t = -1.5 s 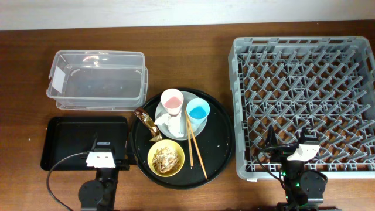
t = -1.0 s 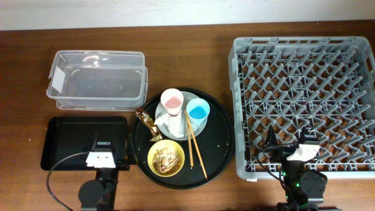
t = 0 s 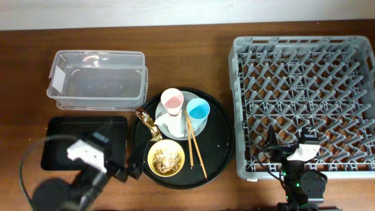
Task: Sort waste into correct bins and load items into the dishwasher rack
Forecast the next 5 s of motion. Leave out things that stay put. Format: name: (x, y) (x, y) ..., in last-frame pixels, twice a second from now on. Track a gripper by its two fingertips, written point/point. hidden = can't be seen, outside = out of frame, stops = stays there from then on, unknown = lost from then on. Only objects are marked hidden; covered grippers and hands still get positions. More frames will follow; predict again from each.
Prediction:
gold foil wrapper: (148, 124) (148, 124) (148, 124) (146, 125) (140, 113) (132, 98) (125, 86) (125, 86) (125, 86) (125, 86) hidden
robot's left gripper: (113, 120)/(146, 138) (122, 126)/(135, 120) (143, 124)/(150, 121) (150, 127)/(150, 127) (105, 70)/(105, 70) (101, 85)/(125, 72) (141, 120)/(163, 118) (164, 120)/(181, 125) (162, 120)/(183, 126) (169, 122)/(173, 123) (105, 83)/(106, 82)

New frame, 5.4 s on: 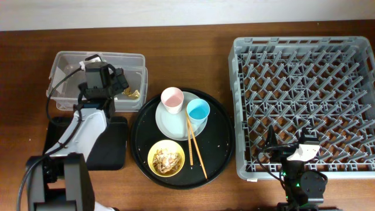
yellow bowl: (166, 158) (166, 158) (166, 158) (166, 158) (165, 158) (160, 157) (160, 156) (159, 156) (142, 147) (101, 127) (77, 134)
food scraps: (166, 160) (166, 160) (166, 160) (166, 160) (166, 160) hidden hidden hidden hidden (101, 129) (73, 135)
robot's left gripper: (92, 84)/(117, 73) (138, 123)/(150, 122) (184, 156)/(196, 157) (177, 156)/(188, 158) (181, 159)/(190, 161) (170, 154)/(178, 156) (174, 158)/(181, 160) (177, 158)/(179, 159) (174, 153)/(174, 153) (120, 117)/(120, 117) (82, 123)/(82, 123)

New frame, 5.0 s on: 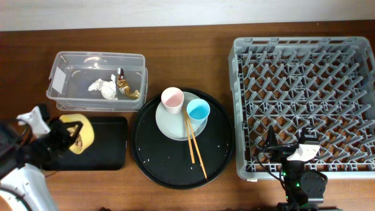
yellow bowl: (77, 134) (83, 131) (84, 131) (84, 130) (128, 137) (152, 145) (158, 149) stops
food scraps: (73, 135) (81, 154) (83, 154) (83, 154) (83, 152) (83, 151) (83, 151) (83, 151) hidden hidden hidden
robot's left gripper: (82, 123)/(82, 123) (77, 128)/(77, 128) (78, 129)/(78, 129) (76, 127)/(76, 127) (137, 126)/(137, 126) (172, 143)/(172, 143) (165, 145)/(174, 145) (153, 133)/(163, 134) (119, 122)/(134, 119) (88, 134)/(119, 120) (88, 134)/(119, 120)
robot's right gripper: (271, 126)/(301, 128) (271, 126)/(301, 128) (271, 126)/(301, 128) (271, 126)/(301, 128) (271, 126)/(301, 128) (271, 126)/(301, 128) (271, 126)/(301, 128) (277, 121)/(310, 122) (222, 127)/(237, 123) (194, 149)/(202, 144) (198, 149)/(204, 146)

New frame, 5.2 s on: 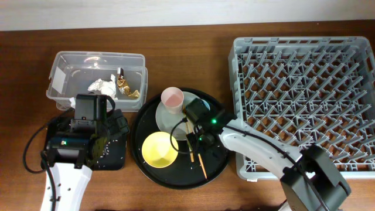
wooden chopstick: (196, 145) (200, 141) (202, 132) (262, 90) (244, 108) hidden hidden hidden hidden hidden hidden
wooden chopstick: (188, 131) (188, 131) (186, 130) (181, 127) (181, 127) (181, 127) (181, 127) (181, 127) (181, 127) (191, 121) (238, 87)
blue cup: (197, 111) (198, 116) (191, 120) (193, 117) stops
robot's right gripper: (194, 147)/(200, 144) (199, 147)/(202, 146) (202, 138)/(202, 138) (258, 96)/(259, 96) (242, 103)/(249, 103) (196, 114)/(204, 112) (175, 131)/(184, 131) (177, 132)/(181, 132) (180, 134)/(183, 134) (181, 133)/(181, 133) (236, 95)/(236, 95)

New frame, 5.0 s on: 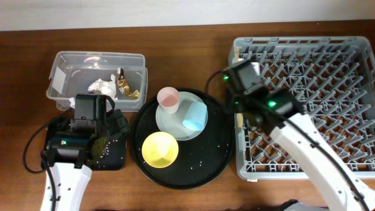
wooden chopstick: (238, 87) (245, 110) stops
pink cup: (169, 100) (169, 100) (169, 100) (169, 100) (165, 97) (170, 99) (186, 107) (186, 106) (186, 104) (187, 97) (268, 52)
robot's left gripper: (88, 134)/(119, 120) (88, 134)/(119, 120) (86, 127)/(117, 113) (157, 97)/(167, 94) (160, 96)/(160, 96) (150, 90)/(150, 90) (184, 105)/(184, 105) (184, 102)/(184, 102) (184, 102)/(184, 103) (189, 100)/(189, 102) (127, 100)/(144, 89)
robot's right gripper: (236, 95)/(236, 95) (246, 103)/(252, 102) (228, 96)/(258, 90) (229, 96)/(258, 91) (229, 96)/(258, 91) (215, 102)/(234, 90) (202, 124)/(202, 100) (194, 116)/(195, 102) (187, 114)/(187, 103) (192, 104)/(193, 95) (263, 59)/(278, 59)

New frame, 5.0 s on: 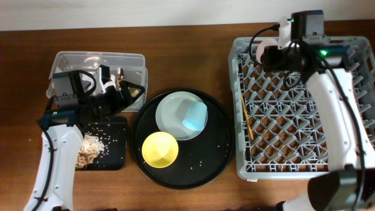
pink cup: (268, 52) (262, 68) (265, 72) (265, 72) (265, 72) (265, 72) (265, 72) (265, 72) hidden hidden hidden
blue cup: (195, 117) (195, 117) (195, 117) (194, 115) (193, 113) (193, 116) (192, 116) (182, 98) (184, 91) (196, 99) (197, 103)
robot's left gripper: (127, 100)/(144, 89) (125, 100)/(142, 89) (134, 108)/(143, 102) (191, 130)/(191, 130) (165, 110)/(171, 107) (180, 117)/(188, 120) (189, 120)/(196, 123) (191, 100)/(191, 100) (175, 93)/(175, 93) (192, 105)/(192, 105) (192, 107)/(192, 109)
robot's right gripper: (263, 59)/(278, 59) (256, 69)/(281, 68) (262, 55)/(293, 55) (262, 55)/(292, 55) (262, 55)/(292, 55) (262, 55)/(292, 55) (262, 55)/(292, 55) (262, 55)/(292, 55) (227, 86)/(232, 76) (206, 101)/(206, 92) (202, 109)/(201, 100)

